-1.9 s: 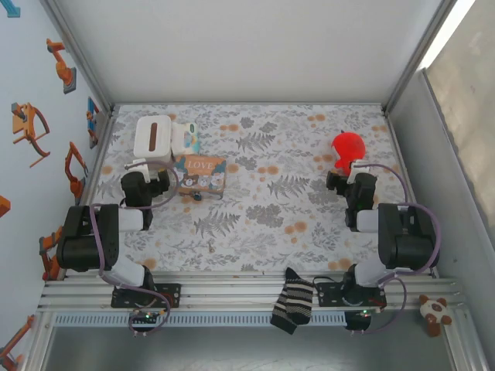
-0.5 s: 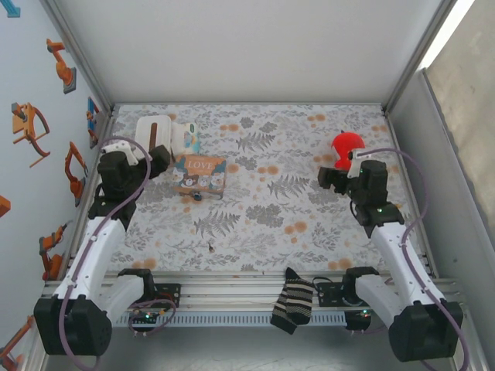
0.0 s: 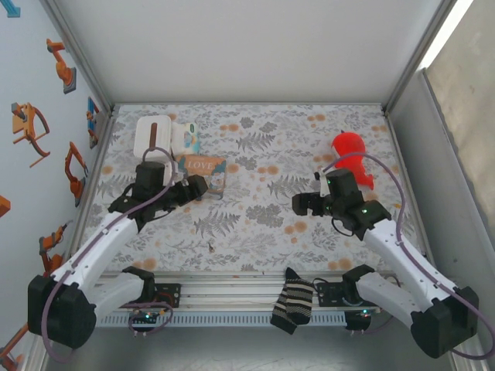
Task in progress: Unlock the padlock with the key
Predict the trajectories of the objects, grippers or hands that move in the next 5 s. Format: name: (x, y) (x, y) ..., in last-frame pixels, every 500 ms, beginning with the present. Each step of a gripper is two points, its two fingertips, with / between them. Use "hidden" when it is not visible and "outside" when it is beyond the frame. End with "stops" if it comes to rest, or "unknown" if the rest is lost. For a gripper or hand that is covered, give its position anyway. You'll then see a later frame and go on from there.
orange LOVE box: (200, 175) (200, 175) (200, 163) stops
small blue padlock: (196, 196) (196, 197) (203, 185) stops
robot's left gripper: (185, 195)/(205, 186) (209, 190)/(228, 181) (221, 177)/(239, 168) (186, 163)/(203, 152) (150, 176)/(166, 160) (149, 181)/(165, 164) (148, 181)/(164, 165) (148, 182)/(164, 166) (147, 184)/(164, 168) (159, 188)/(171, 170) (189, 188)/(187, 163)
robot's right gripper: (296, 201)/(323, 198) (295, 208)/(322, 205) (287, 212)/(309, 206) (229, 235)/(245, 223) (209, 255)/(220, 243) (209, 256)/(217, 245) (210, 255)/(216, 247) (211, 253)/(216, 248) (215, 248)/(215, 248) (224, 231)/(224, 231) (229, 194)/(229, 194)

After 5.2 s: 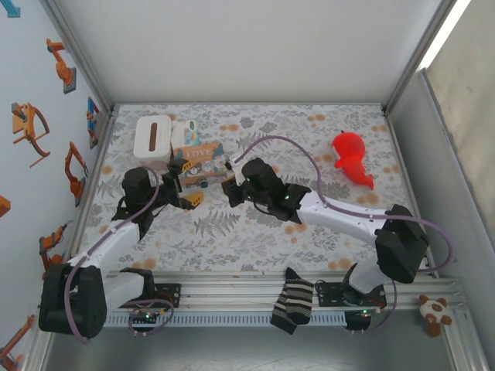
small metal key: hidden hidden hidden hidden hidden hidden (213, 170) hidden hidden (217, 149) (225, 154)
robot's left gripper: (200, 191)/(194, 165) (215, 178)/(208, 155) (214, 168)/(211, 158) (214, 166)/(212, 162) (213, 165)/(213, 163) (213, 166)/(213, 164) (208, 160)/(208, 159) (207, 134)/(207, 134) (216, 135)/(216, 135) stops
robot's right gripper: (223, 183)/(223, 183) (208, 168)/(208, 168) (206, 170)/(206, 170) (209, 170)/(209, 170) (210, 171)/(210, 171) (212, 171)/(212, 171) (215, 176)/(221, 172) (227, 169)/(237, 162) (214, 161)/(219, 155) (209, 154)/(212, 151) (210, 152)/(211, 152)

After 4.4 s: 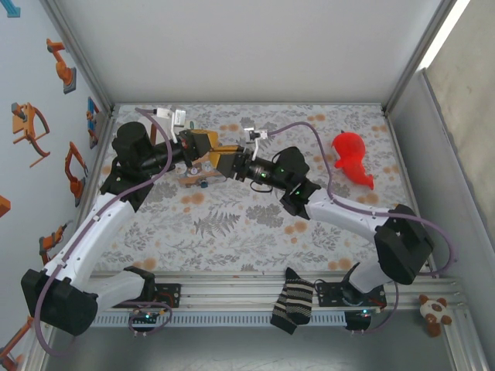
orange LOVE box: (200, 163) (200, 163) (200, 163) (200, 163) (205, 164) (209, 166) (215, 170) (223, 179) (228, 185) (239, 182) (251, 175)
small blue padlock: (203, 184) (203, 184) (203, 184) (204, 184) (207, 185) (211, 186) (214, 190) (219, 198) (221, 203) (230, 198) (241, 192)
small metal key: (215, 148) (223, 153) (231, 158) (241, 163) (258, 169) (275, 174) (285, 177) hidden hidden hidden hidden
robot's left gripper: (217, 136)/(217, 136) (217, 137)/(217, 137) (211, 132)/(219, 139) (190, 130)/(206, 128) (209, 152)/(227, 148) (216, 159)/(234, 156) (235, 169)/(254, 170) (235, 182)/(255, 183) (214, 174)/(235, 171) (228, 171)/(248, 170) (246, 164)/(264, 163)
robot's right gripper: (210, 155)/(213, 151) (210, 153)/(211, 152) (215, 152)/(215, 152) (249, 167)/(249, 167) (278, 180)/(278, 180) (283, 182)/(283, 182) (291, 184)/(291, 184) (292, 187)/(292, 187) (289, 188)/(289, 188) stops

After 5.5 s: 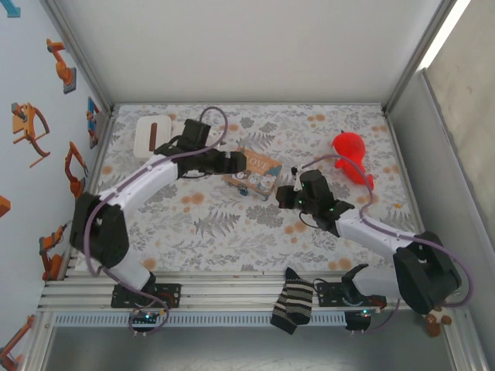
robot's left gripper: (228, 167)/(246, 167) (206, 192)/(224, 197) (214, 189)/(231, 198) (229, 191)/(240, 196) (237, 192)/(245, 197) (240, 190)/(247, 195) (246, 192)/(252, 196) (248, 192)/(255, 195) (249, 191)/(256, 193) stops
robot's right gripper: (277, 192)/(277, 192) (258, 180)/(259, 180) (259, 178)/(259, 178) (259, 178)/(259, 178) (259, 179)/(259, 179) (260, 178)/(260, 178) (260, 178)/(260, 178) (260, 177)/(260, 177) (260, 177)/(260, 177) (260, 177)/(260, 177) (271, 180)/(272, 180)

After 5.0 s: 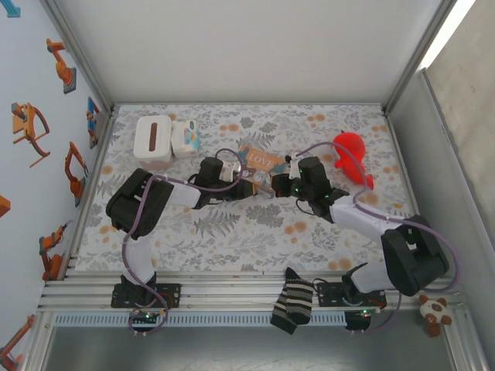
small metal key: hidden (272, 204) (267, 202) (265, 200) (265, 198) (264, 197) (263, 196) (262, 192) stops
robot's right gripper: (271, 180)/(271, 180) (272, 210)/(272, 210) (267, 208)/(267, 208) (266, 204)/(266, 204) (266, 204)/(266, 204) (266, 202)/(266, 202) (264, 200)/(264, 200) (262, 196)/(262, 196) stops

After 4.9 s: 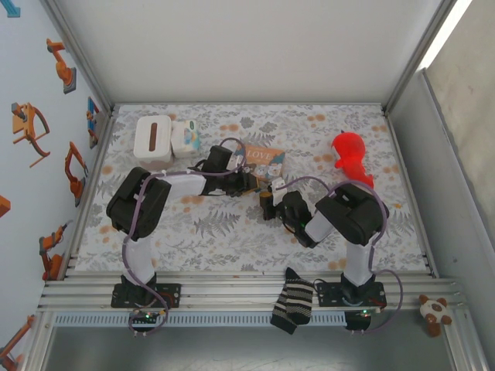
orange LOVE box: (260, 165) (259, 165) (258, 165) (256, 166) (253, 169) (251, 170) stops
small blue padlock: (258, 187) (256, 188) (255, 189) (253, 190) (248, 191) (245, 193) stops
small metal key: (262, 190) (262, 191) (261, 192) (258, 193) (253, 195) (249, 197) (247, 197) (246, 197) (246, 197) (245, 197) hidden
robot's left gripper: (256, 190)/(260, 188) (257, 191)/(263, 188) (247, 195)/(258, 190) (224, 192)/(231, 186) (218, 195)/(224, 188) (224, 197)/(228, 191) (233, 202)/(237, 196) (237, 201)/(239, 196) (240, 199)/(242, 194) (242, 197)/(244, 193) (243, 195)/(243, 193)
robot's right gripper: (260, 194)/(260, 194) (261, 194)/(261, 194) (260, 196)/(260, 196) (256, 197)/(256, 197) (252, 197)/(252, 197) (249, 199)/(249, 199) (247, 201)/(247, 201) (245, 201)/(245, 201) (245, 202)/(245, 202) (243, 202)/(243, 202) (243, 198)/(247, 199)

